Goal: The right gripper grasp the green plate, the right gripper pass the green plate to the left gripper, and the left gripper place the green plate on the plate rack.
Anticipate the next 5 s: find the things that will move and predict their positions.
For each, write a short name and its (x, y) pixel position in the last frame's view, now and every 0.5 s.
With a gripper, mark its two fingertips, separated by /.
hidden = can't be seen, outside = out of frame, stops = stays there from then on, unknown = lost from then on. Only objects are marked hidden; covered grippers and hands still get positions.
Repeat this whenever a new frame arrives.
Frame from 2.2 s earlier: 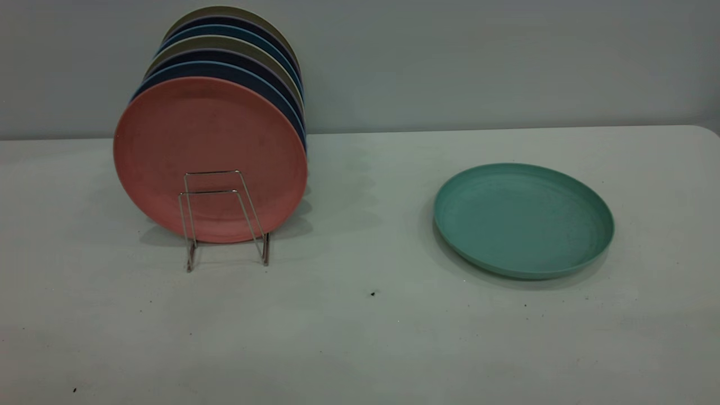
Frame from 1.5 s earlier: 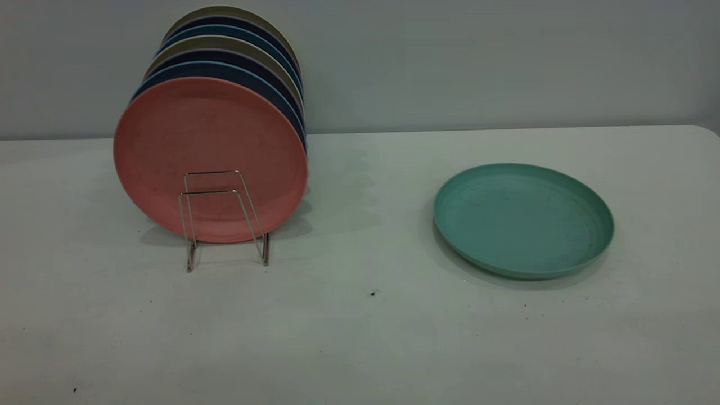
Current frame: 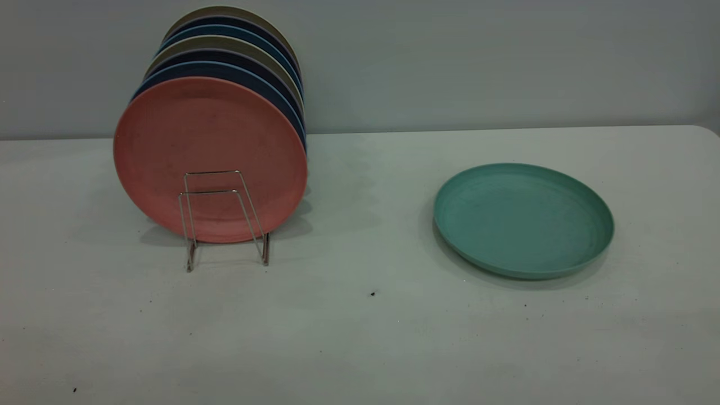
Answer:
green plate: (524, 220) (524, 220) (524, 220) (524, 220) (524, 220) (524, 220) (524, 220) (520, 220) (517, 217) (506, 190) (442, 199)
robot's left gripper: outside outside outside outside outside outside outside outside outside outside (141, 183)/(172, 162)
robot's right gripper: outside outside (668, 69)/(708, 81) (597, 145)/(621, 165) (647, 176)/(672, 192) (625, 217)/(649, 235) (598, 218)/(623, 232) (578, 229)/(603, 244) (590, 235)/(591, 236) (591, 183)/(591, 183) (522, 182)/(523, 183)

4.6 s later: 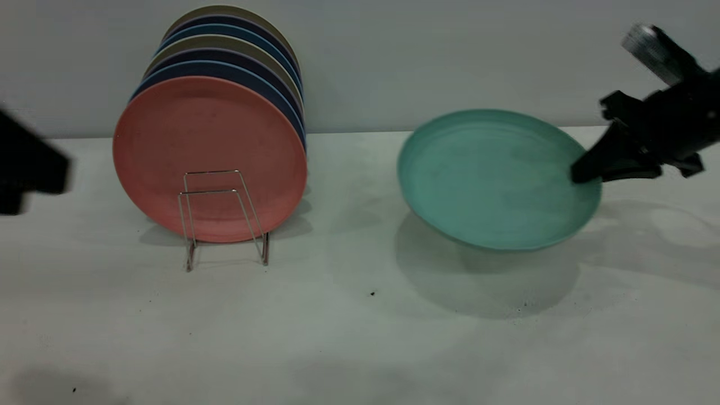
green plate: (499, 179) (429, 202) (376, 199) (323, 196) (277, 194) (249, 195) (151, 201) (162, 125) (171, 77) (176, 91) (186, 132)
robot's left gripper: (9, 191)/(50, 171) (163, 177)/(193, 155) (201, 181)/(227, 159) (222, 186)/(246, 168) (234, 174)/(241, 169) (223, 130)/(230, 128) (156, 148)/(157, 153) (183, 58)/(181, 67) (190, 15)/(189, 26) (195, 33)/(194, 43) (207, 80)/(205, 89)
robot's right gripper: (579, 176)/(580, 177) (509, 186)/(510, 186) (437, 192)/(438, 192) (377, 176)/(378, 176) (365, 163)/(387, 179) (470, 147)/(492, 174) (569, 167)/(590, 195) (573, 173)/(596, 199) stops

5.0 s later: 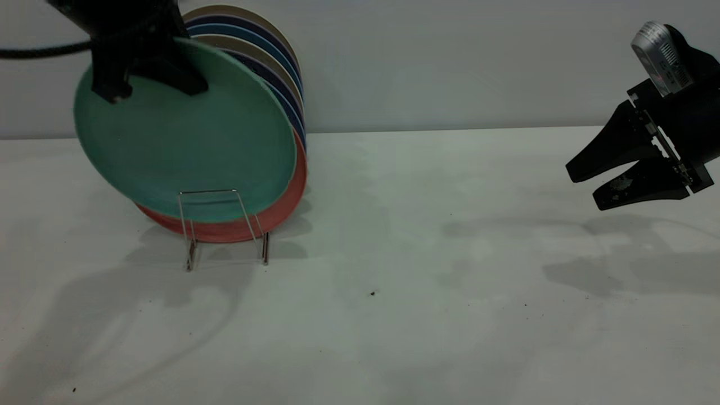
green plate: (186, 129) (193, 164) (197, 170) (201, 175) (204, 179) stops
robot's left gripper: (206, 76)/(204, 86) (213, 112)/(212, 121) (214, 108)/(212, 123) (212, 94)/(210, 115) (180, 89)/(175, 111) outside/(127, 4) outside outside outside outside outside
robot's right gripper: (573, 173)/(596, 199) (573, 173)/(596, 199) (573, 174)/(597, 199) (576, 178)/(600, 203) (576, 179)/(601, 203) (579, 184)/(605, 209) (604, 200)/(645, 201) outside outside outside outside

